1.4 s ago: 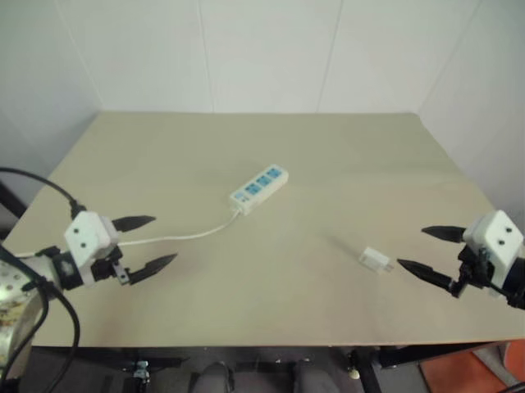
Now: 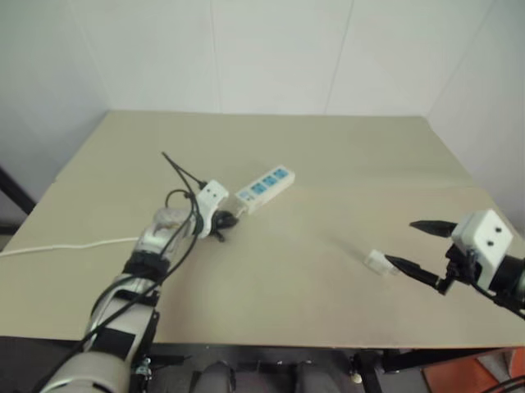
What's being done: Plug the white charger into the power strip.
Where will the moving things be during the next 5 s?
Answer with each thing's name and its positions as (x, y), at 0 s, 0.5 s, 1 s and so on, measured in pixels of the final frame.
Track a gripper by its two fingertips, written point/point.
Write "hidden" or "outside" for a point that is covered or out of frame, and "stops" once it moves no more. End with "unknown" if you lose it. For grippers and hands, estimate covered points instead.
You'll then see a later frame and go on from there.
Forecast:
white power strip with blue sockets: (265, 189) (267, 221) (272, 261) (270, 261) (267, 260) (286, 270) (292, 272) stops
white charger: (380, 263) (380, 263) (380, 263) (380, 263) (380, 263) (380, 263) (384, 263) (385, 264) (385, 264) (385, 263) (339, 146)
left gripper: (232, 215)/(239, 221) (222, 227)/(228, 245) (211, 239)/(217, 276) (235, 245)/(243, 281) (244, 252)/(255, 286) (256, 255)/(265, 288) (264, 255)/(269, 288) stops
right gripper: (409, 224)/(384, 255) (407, 223)/(383, 255) (402, 222)/(379, 254) (397, 220)/(375, 253) (393, 218)/(370, 251) (381, 213)/(366, 249) (370, 206)/(351, 233) (371, 221)/(352, 243) (375, 242)/(357, 261) (378, 255)/(365, 266) (331, 138)/(323, 144)

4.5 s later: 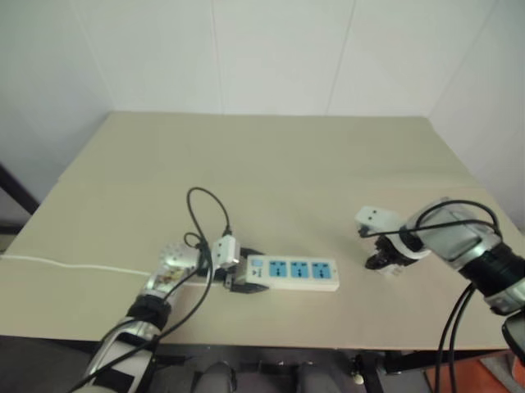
white charger: (385, 263) (339, 146) (286, 237) (268, 255) (269, 250) (272, 252) (276, 255) (279, 258) (278, 259) (276, 262) (274, 262)
left gripper: (265, 255)/(270, 287) (266, 255)/(271, 289) (263, 255)/(268, 287) (262, 255)/(268, 288) (262, 255)/(267, 288) (263, 256)/(268, 289) (264, 257)/(269, 290) (264, 258)/(269, 290) (262, 259)/(268, 291) (261, 260)/(266, 293) (257, 261)/(261, 297)
right gripper: (378, 255)/(365, 266) (331, 138)/(323, 144) (278, 224)/(272, 237) (262, 243)/(255, 256) (263, 238)/(256, 251) (266, 241)/(260, 255) (269, 244)/(263, 259) (273, 247)/(267, 262) (272, 249)/(266, 264) (277, 252)/(268, 271) (277, 252)/(272, 282)

